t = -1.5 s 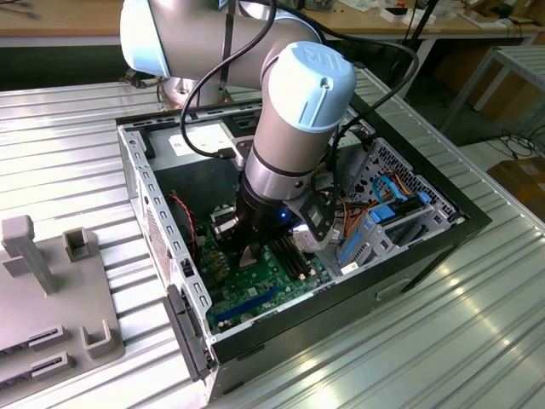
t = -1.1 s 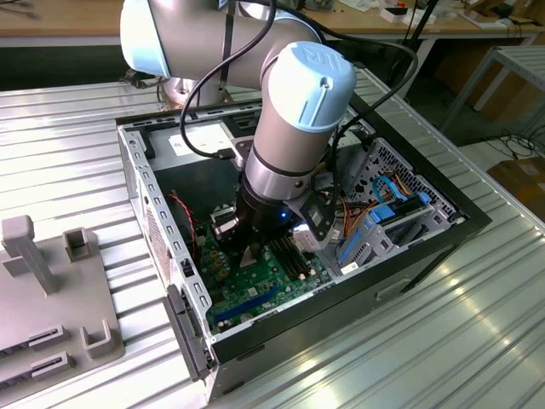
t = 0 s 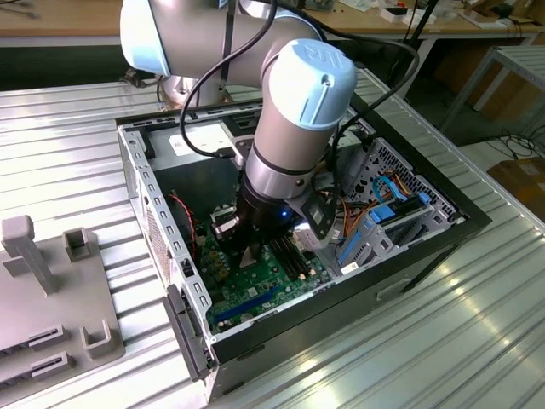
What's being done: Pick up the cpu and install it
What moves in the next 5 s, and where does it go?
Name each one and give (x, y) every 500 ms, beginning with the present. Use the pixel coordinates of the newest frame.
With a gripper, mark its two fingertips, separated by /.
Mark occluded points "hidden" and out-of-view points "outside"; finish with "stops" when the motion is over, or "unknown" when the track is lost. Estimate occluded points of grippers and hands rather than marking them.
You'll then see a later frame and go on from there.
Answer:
gripper: (254, 253)/(237, 259) (254, 251)/(237, 257) (254, 249)/(237, 255) (251, 248)/(240, 252) (246, 249)/(246, 249) (246, 249)/(246, 249) (246, 249)/(246, 249) (246, 249)/(246, 249) (256, 245)/(256, 245) (267, 241)/(267, 242) (270, 239)/(270, 239)

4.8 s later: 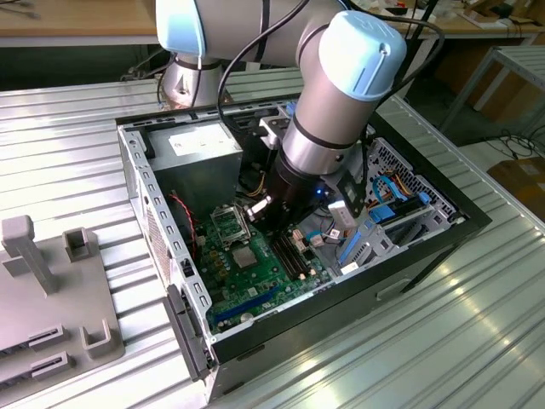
gripper: (269, 240)/(269, 240) (271, 236)/(271, 236) (272, 231)/(272, 231) (275, 227)/(274, 227) stops

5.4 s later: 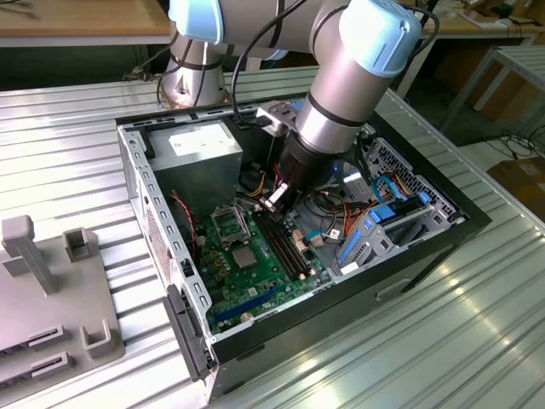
gripper: (274, 225)/(273, 225) (268, 215)/(268, 215) (265, 208)/(265, 209) (267, 209)/(267, 209) (268, 209)/(268, 209) (267, 209)/(267, 209) (267, 209)/(267, 209) (267, 209)/(267, 209) (267, 210)/(267, 210) (265, 207)/(265, 207) (261, 207)/(261, 207)

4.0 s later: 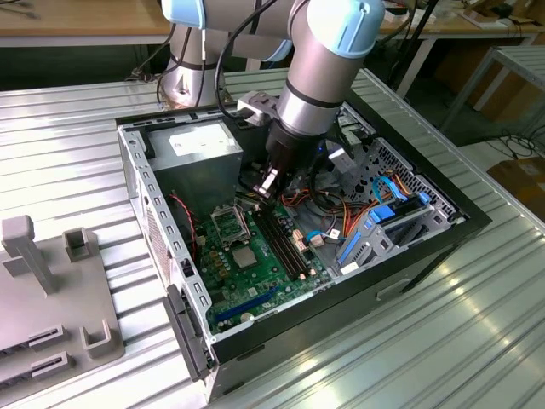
gripper: (267, 210)/(267, 210) (265, 207)/(265, 207) (261, 207)/(261, 207) (261, 207)/(261, 207) (260, 208)/(260, 208) (257, 208)/(257, 208) (256, 207)/(256, 207) (255, 207)/(255, 207) (254, 207)/(254, 207) stops

